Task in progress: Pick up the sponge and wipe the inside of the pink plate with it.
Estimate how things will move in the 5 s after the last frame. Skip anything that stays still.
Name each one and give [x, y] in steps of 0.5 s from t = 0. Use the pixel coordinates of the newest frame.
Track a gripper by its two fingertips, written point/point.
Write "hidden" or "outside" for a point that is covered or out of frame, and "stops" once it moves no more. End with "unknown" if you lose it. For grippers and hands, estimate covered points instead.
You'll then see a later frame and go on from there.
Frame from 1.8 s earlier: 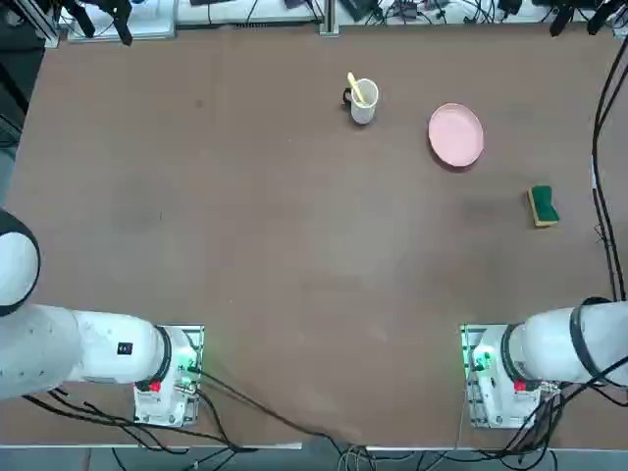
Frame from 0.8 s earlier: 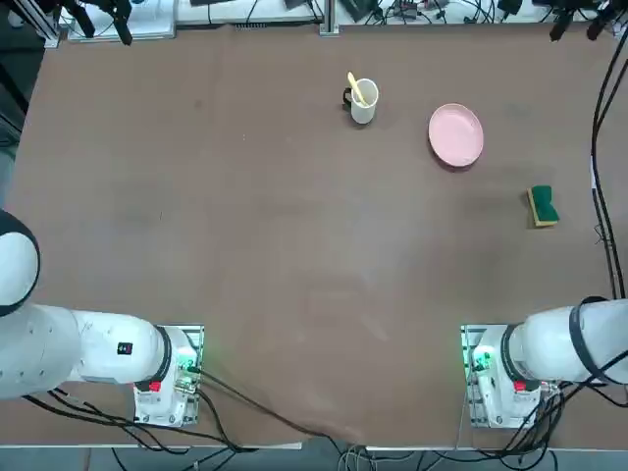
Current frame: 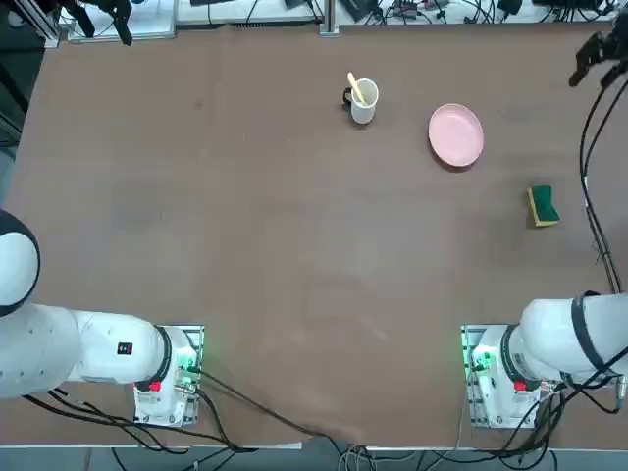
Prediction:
green and yellow sponge: [543, 206] [543, 206] [543, 206] [543, 206] [543, 206] [543, 206] [542, 206] [542, 206] [552, 182] [535, 150] [494, 135]
right gripper: [572, 84]/[603, 85] [555, 129]/[584, 131] [543, 159]/[568, 160] [539, 187]/[562, 188] [538, 193]/[555, 196] [533, 200]/[551, 203] [534, 203]/[548, 205] [538, 205]/[545, 207] [549, 180]/[555, 182] [532, 147]/[538, 149] [490, 131]/[496, 133]

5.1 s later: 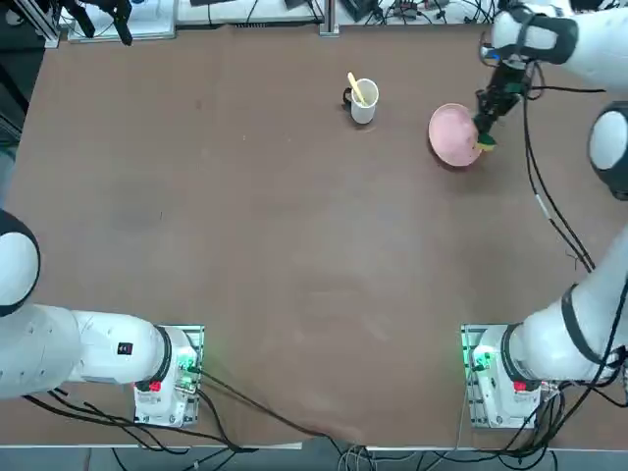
green and yellow sponge: [483, 132] [474, 138] [466, 143] [464, 144] [468, 139] [465, 131] [453, 128] [443, 130] [444, 138] [445, 145] [450, 149]
right gripper: [479, 129]/[485, 131] [471, 136]/[477, 137] [462, 143]/[468, 144] [462, 145]/[468, 146] [466, 139]/[472, 140] [461, 132]/[467, 133] [449, 129]/[455, 130] [439, 130]/[445, 131] [441, 138]/[447, 139] [443, 146]/[449, 146] [449, 151]/[455, 151]

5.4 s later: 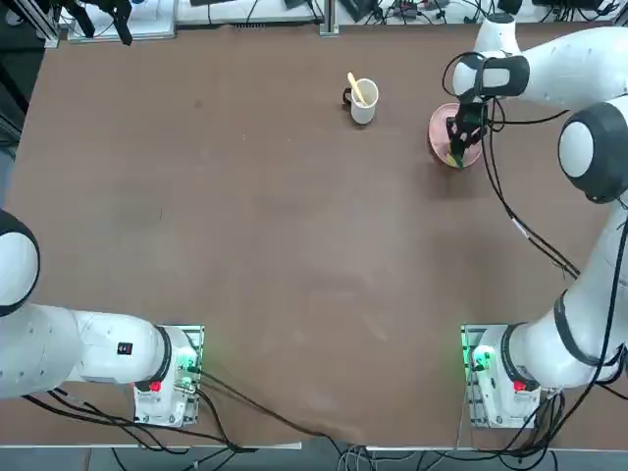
green and yellow sponge: [455, 150] [467, 147] [470, 144] [471, 140] [458, 137] [454, 138] [455, 144] [461, 149] [481, 146] [524, 142] [545, 160]
right gripper: [454, 153]/[460, 153] [466, 150]/[472, 151] [469, 145]/[474, 146] [468, 139]/[474, 141] [455, 136]/[461, 138] [451, 138]/[457, 140] [453, 146]/[459, 147] [460, 152]/[466, 152] [480, 146]/[486, 147] [522, 139]/[528, 140] [543, 158]/[549, 159]

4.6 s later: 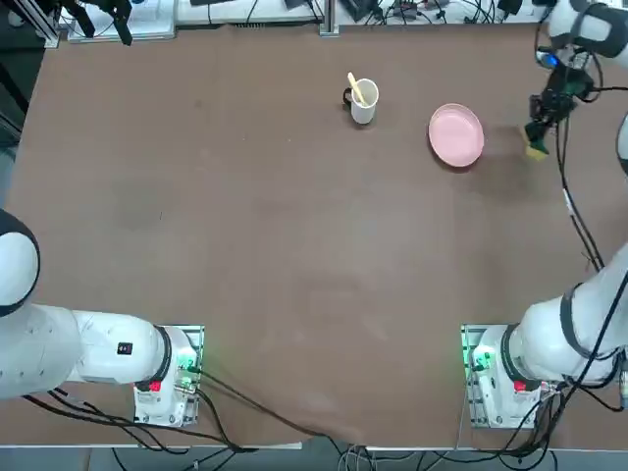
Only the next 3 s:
green and yellow sponge: [535, 140] [549, 167] [547, 183] stops
right gripper: [533, 138]/[539, 139] [547, 165]/[553, 166] [547, 172]/[561, 177] [549, 147]/[571, 148] [558, 74]/[588, 71] [553, 27]/[589, 23] outside

